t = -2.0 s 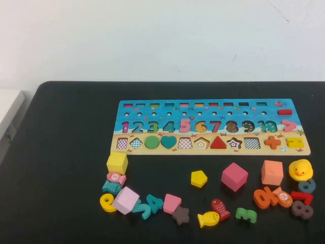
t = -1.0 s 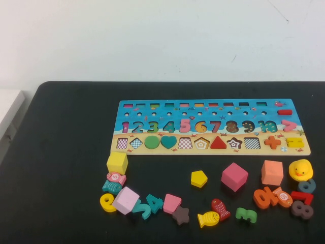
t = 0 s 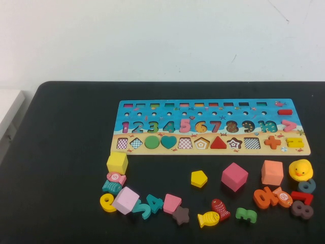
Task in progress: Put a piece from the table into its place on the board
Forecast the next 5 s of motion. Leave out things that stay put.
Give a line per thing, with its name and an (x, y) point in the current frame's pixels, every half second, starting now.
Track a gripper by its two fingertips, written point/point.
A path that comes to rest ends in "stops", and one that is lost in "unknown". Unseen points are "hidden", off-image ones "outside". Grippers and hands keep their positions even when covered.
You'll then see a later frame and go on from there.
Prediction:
yellow pentagon piece: (199, 179) (199, 179) (199, 179) (199, 179) (199, 179) (199, 179) (199, 179) (199, 163) (200, 140) (197, 140) (201, 143)
robot's left gripper: (13, 243)/(13, 243) (2, 230)/(2, 230) (40, 168)/(40, 168) (128, 164)/(128, 164) (177, 159)/(179, 162) (190, 163)/(209, 180) (197, 165)/(215, 181) (199, 172)/(209, 181) (207, 122)/(217, 132) (201, 130)/(210, 139) (204, 133)/(212, 142)

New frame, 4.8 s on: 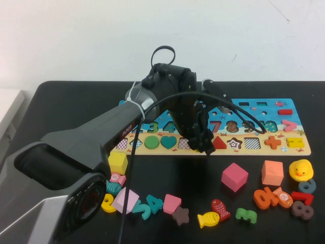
robot's left gripper: (202, 136)/(210, 146) (205, 131)/(213, 140) (205, 130)/(215, 140) (200, 121)/(214, 136) (199, 125)/(199, 125) (203, 128)/(203, 128) (208, 129)/(208, 129) (200, 79)/(200, 79) (179, 113)/(179, 113) (139, 179)/(139, 179) (91, 152)/(91, 152)

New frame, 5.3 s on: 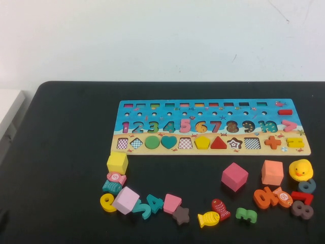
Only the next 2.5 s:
robot's left gripper: (8, 209)/(8, 209) outside outside stops

